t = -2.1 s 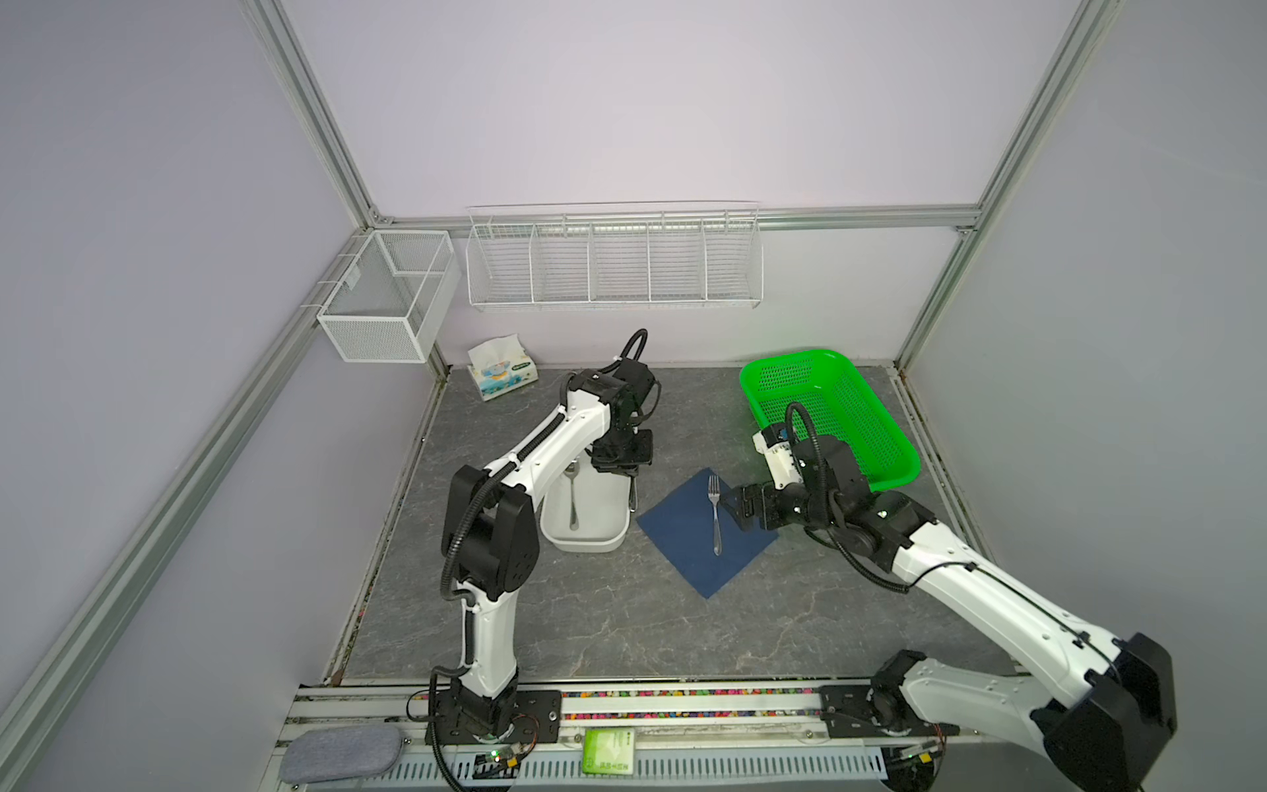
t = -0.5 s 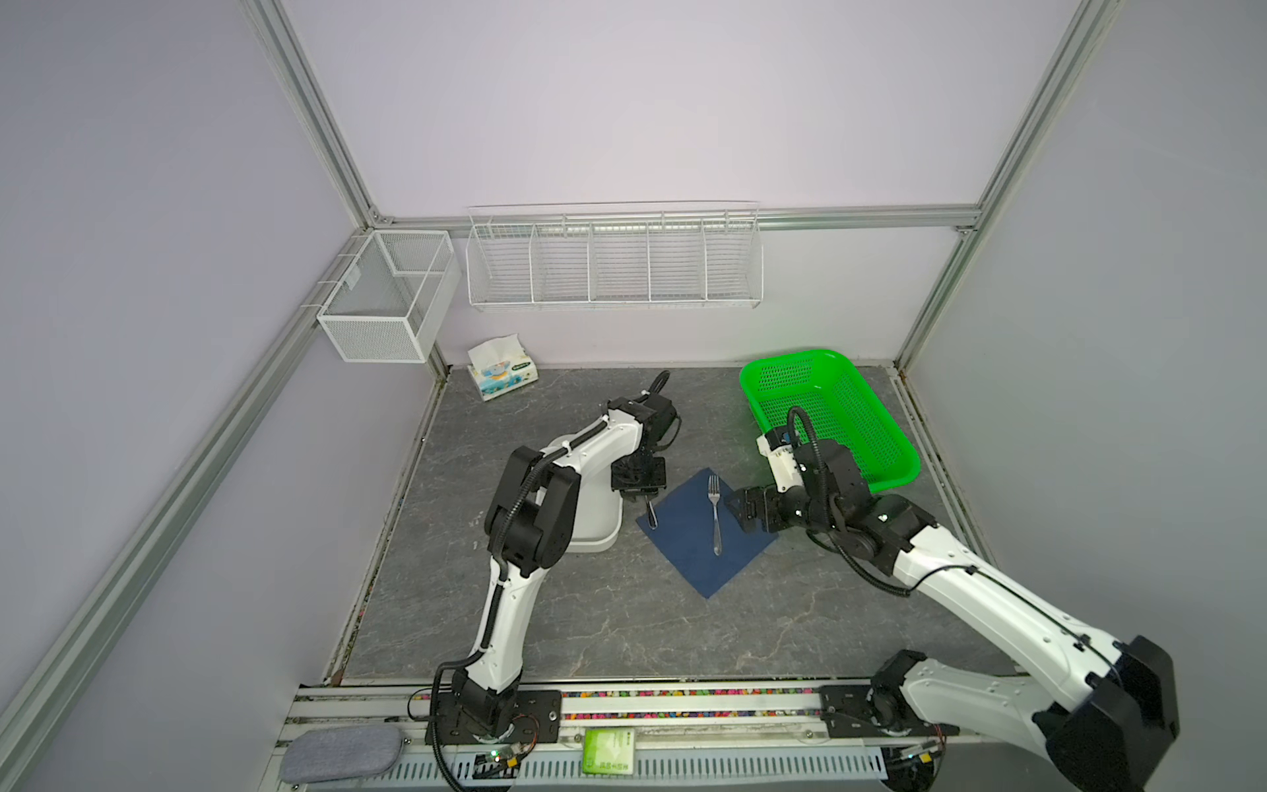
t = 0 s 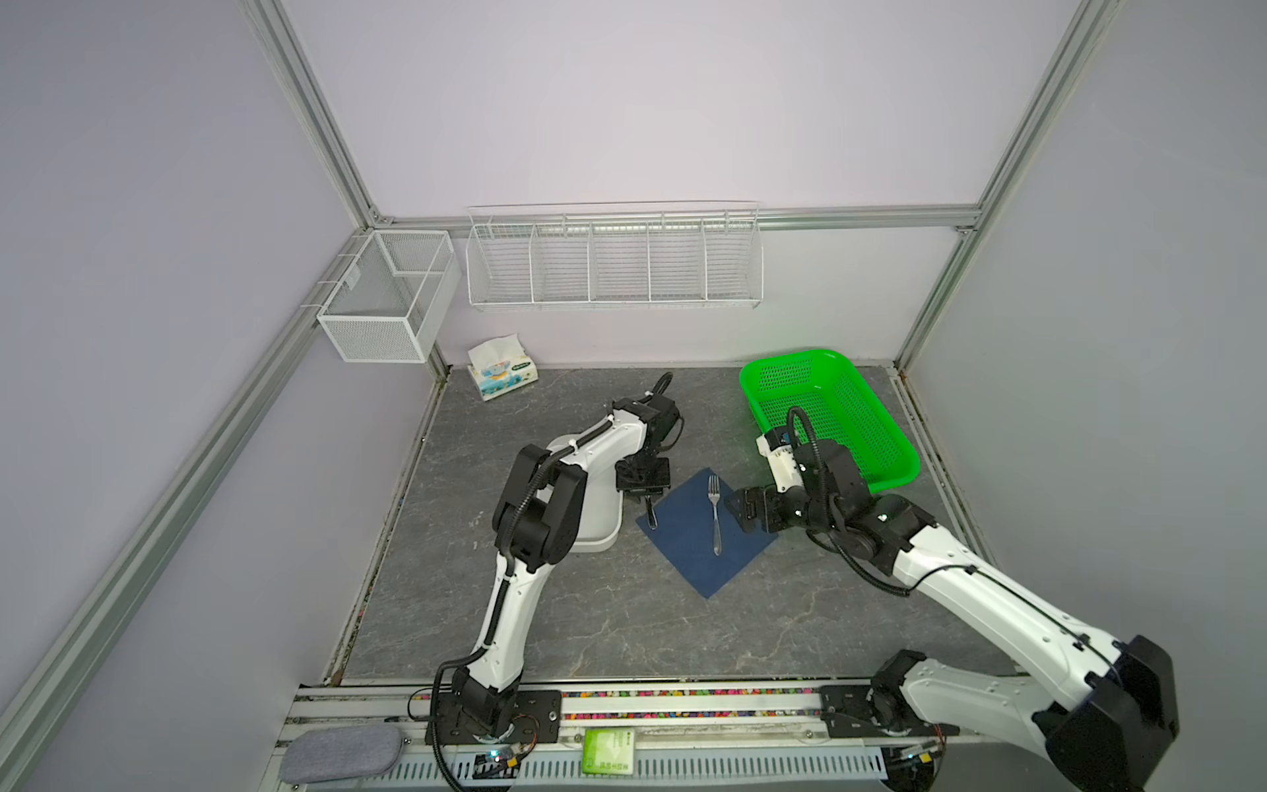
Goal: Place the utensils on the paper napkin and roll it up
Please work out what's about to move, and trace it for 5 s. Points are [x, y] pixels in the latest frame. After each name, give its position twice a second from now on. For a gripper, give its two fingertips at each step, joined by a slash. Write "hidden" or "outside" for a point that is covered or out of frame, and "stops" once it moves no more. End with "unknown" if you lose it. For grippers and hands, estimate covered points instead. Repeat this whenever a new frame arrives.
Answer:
silver knife: [647, 497] [646, 497] [653, 499] [673, 503] [689, 509] [698, 513] stops
left gripper: [643, 499]/[651, 499] [642, 498]/[650, 498] [649, 499]/[657, 499] [669, 503]/[677, 503] [685, 508]/[693, 508] [694, 513]/[702, 513] [696, 515]/[705, 515] [698, 516]/[708, 516] [684, 490]/[698, 490] [608, 480]/[624, 480] [561, 485]/[576, 485]
right gripper: [729, 499]/[734, 519] [729, 499]/[734, 519] [729, 499]/[734, 519] [731, 501]/[737, 520] [734, 503]/[740, 523] [734, 503]/[740, 523] [734, 503]/[740, 523] [734, 503]/[740, 523] [738, 499]/[744, 520] [718, 505]/[726, 526] [698, 512]/[709, 532]

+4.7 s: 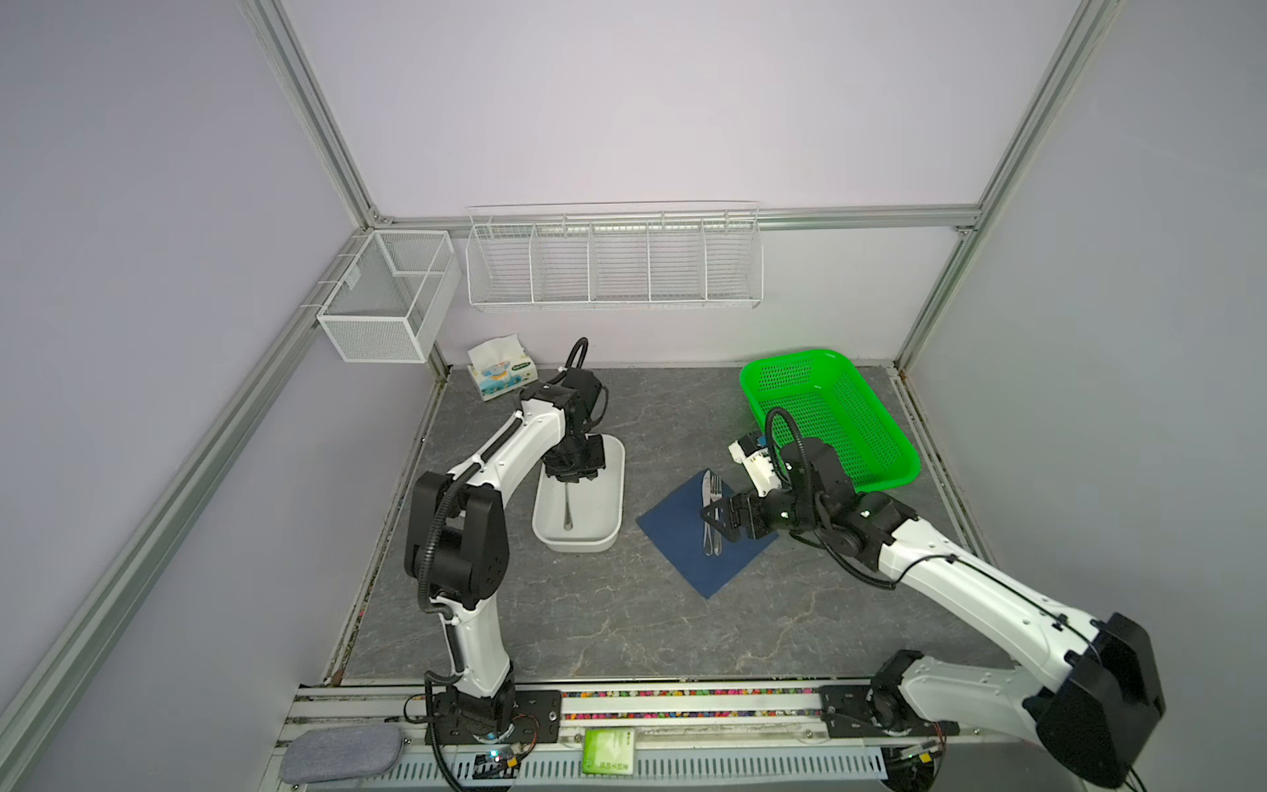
silver spoon: [568, 493] [567, 495] [566, 497] [566, 497] [569, 497] [570, 496] [570, 492] [577, 483] [593, 472] [637, 479] [682, 497]
left gripper: [562, 481]/[578, 481] [560, 488]/[575, 488] [557, 495]/[573, 495] [559, 497]/[572, 497] [565, 497]/[574, 497] [566, 497]/[574, 497] [566, 493]/[574, 493] [573, 483]/[581, 483] [589, 472]/[597, 472] [633, 479]/[640, 479] [678, 497]/[686, 497]
right gripper: [703, 511]/[713, 531] [695, 513]/[707, 533] [687, 516]/[701, 536] [686, 517]/[699, 537] [687, 517]/[699, 537] [688, 515]/[700, 535] [689, 515]/[701, 535] [692, 513]/[703, 533] [700, 508]/[711, 528] [725, 497]/[733, 518] [749, 490]/[754, 512]

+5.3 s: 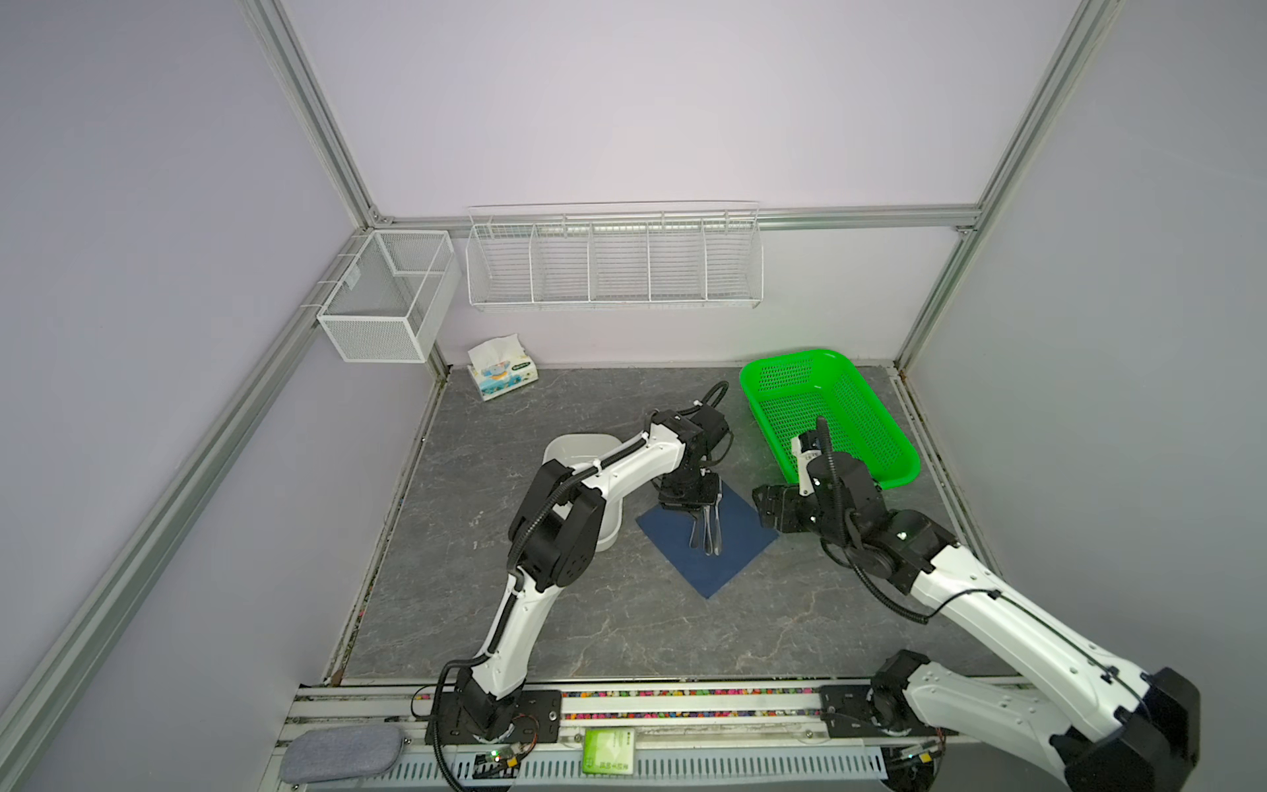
left gripper: [691, 509]/[699, 509] [695, 514]/[703, 514] [695, 517]/[703, 517] [693, 517]/[705, 517] [689, 509]/[705, 509] [673, 513]/[687, 505] [643, 529]/[653, 519] [604, 525]/[614, 515] [615, 518]/[625, 505] [620, 515]/[630, 501] [624, 512]/[633, 499]
right gripper: [752, 493]/[758, 515] [756, 493]/[760, 515] [756, 493]/[760, 515] [756, 493]/[760, 515] [752, 495]/[758, 515] [746, 511]/[752, 531] [715, 558]/[723, 576] [709, 574]/[719, 590] [704, 569]/[715, 585] [701, 567]/[711, 580] [698, 564]/[707, 574]

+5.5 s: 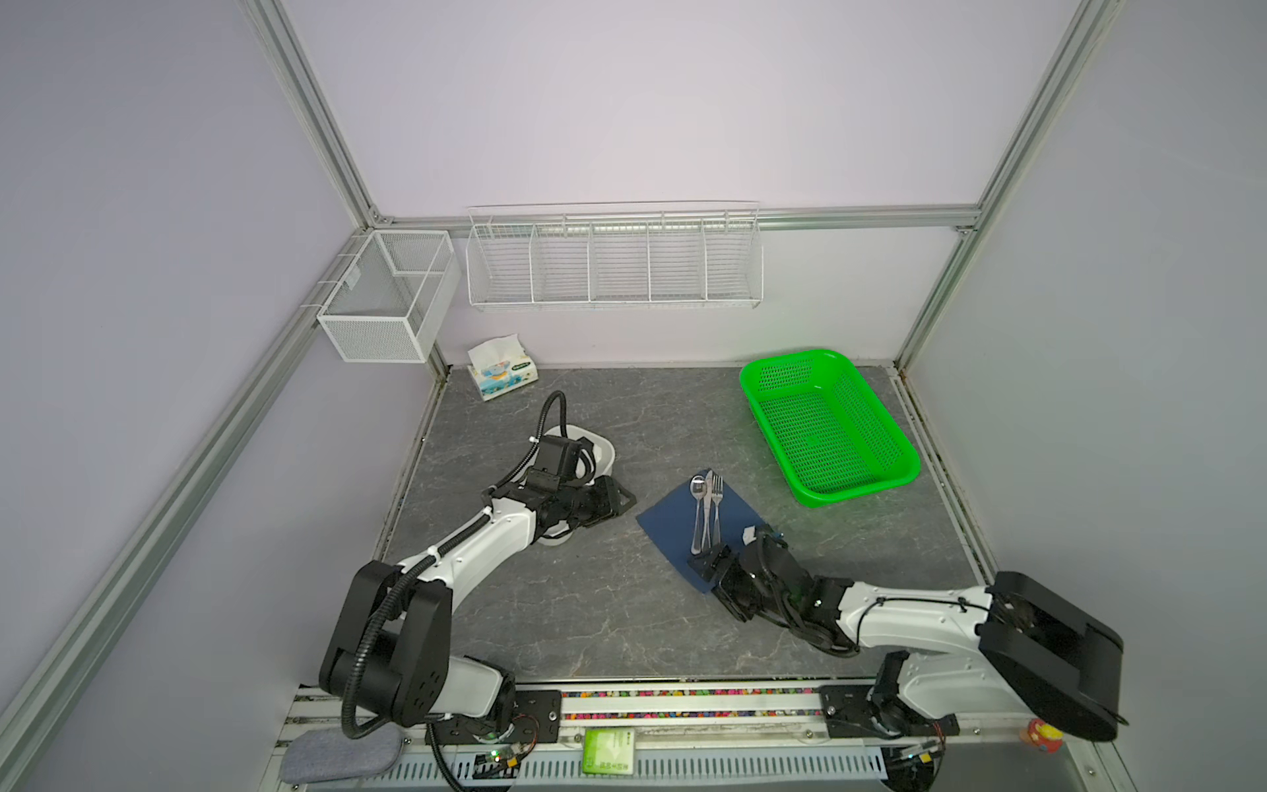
left gripper: [628, 509]/[636, 497] [644, 525]/[650, 513] [661, 546]/[667, 534] [680, 548]/[686, 538] [689, 539]/[693, 531] [689, 539]/[693, 533] [689, 541]/[693, 533] [679, 550]/[685, 541] [677, 550]/[683, 541] [673, 544]/[679, 535] [684, 544]/[690, 535]
right gripper: [695, 562]/[703, 568] [697, 536]/[704, 535] [696, 533]/[704, 530] [710, 534]/[718, 534] [732, 539]/[740, 548] [713, 541]/[721, 552] [719, 543]/[725, 554] stops

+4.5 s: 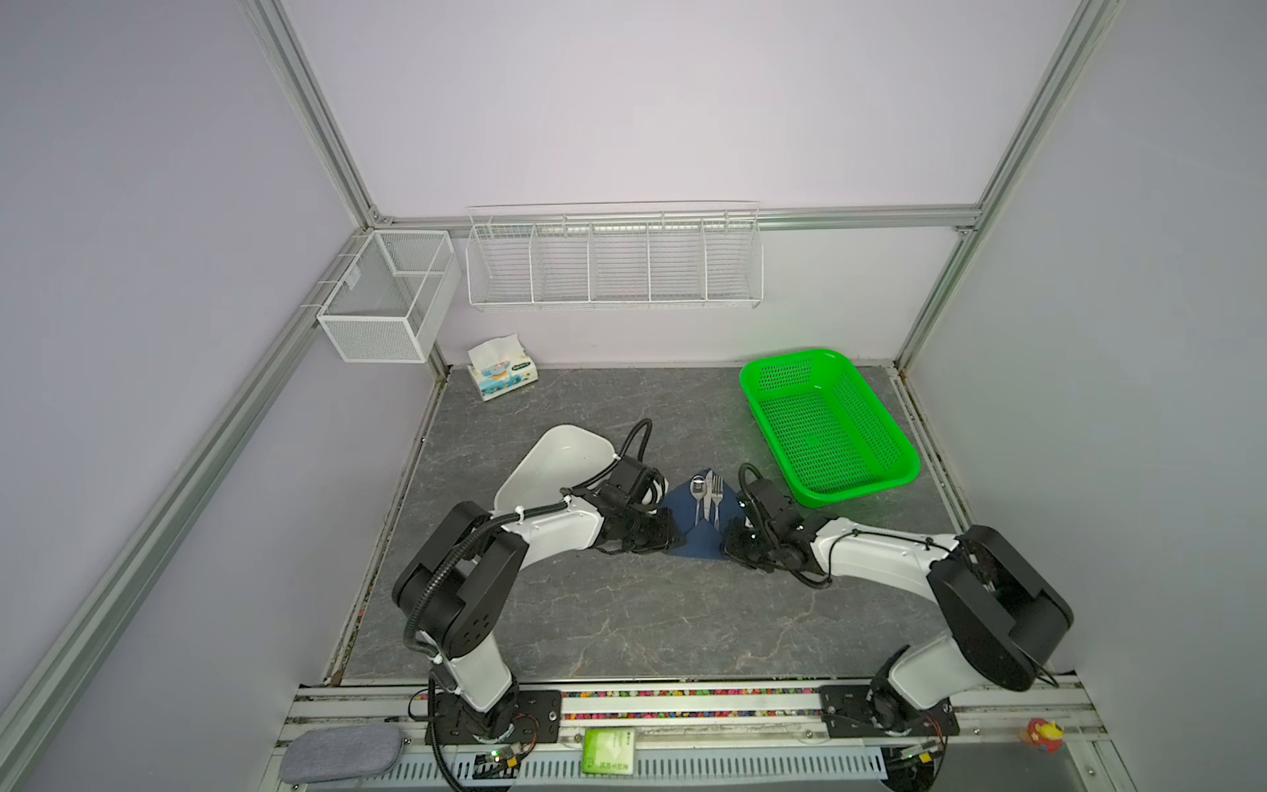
left gripper: [673, 544]/[679, 535] [684, 544]/[690, 535] [695, 544]/[701, 535] [707, 544]/[713, 535] stops
right gripper: [723, 544]/[729, 556] [724, 545]/[730, 556] [725, 546]/[731, 556] [726, 546]/[732, 556] [740, 544]/[747, 555] [747, 543]/[755, 554] [745, 539]/[753, 552] stops

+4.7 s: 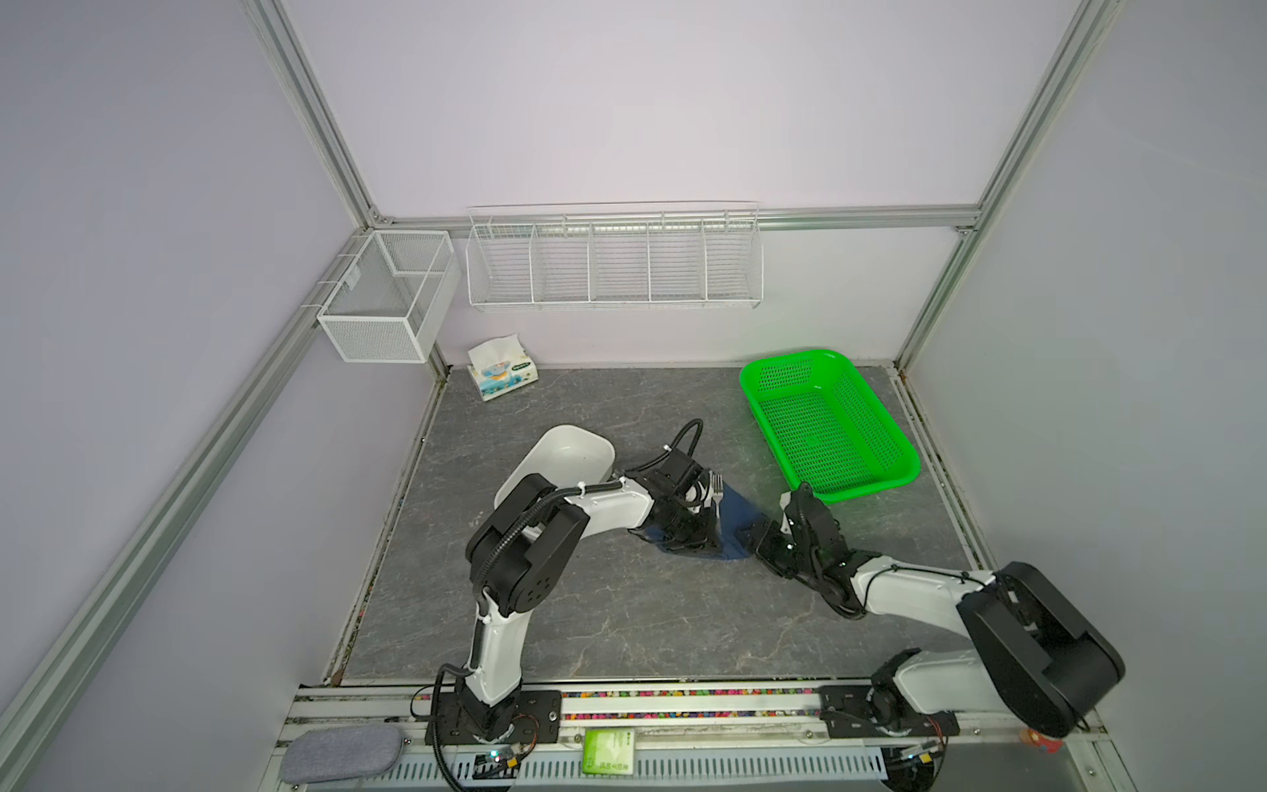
right gripper: [737, 535]/[746, 548] [744, 525]/[754, 539] [737, 533]/[746, 544] [730, 541]/[738, 549] [726, 545]/[733, 553] [726, 547]/[732, 555] [729, 548]/[734, 556] [731, 547]/[735, 555] [725, 543]/[730, 551] [717, 538]/[721, 546] [713, 539]/[719, 547]

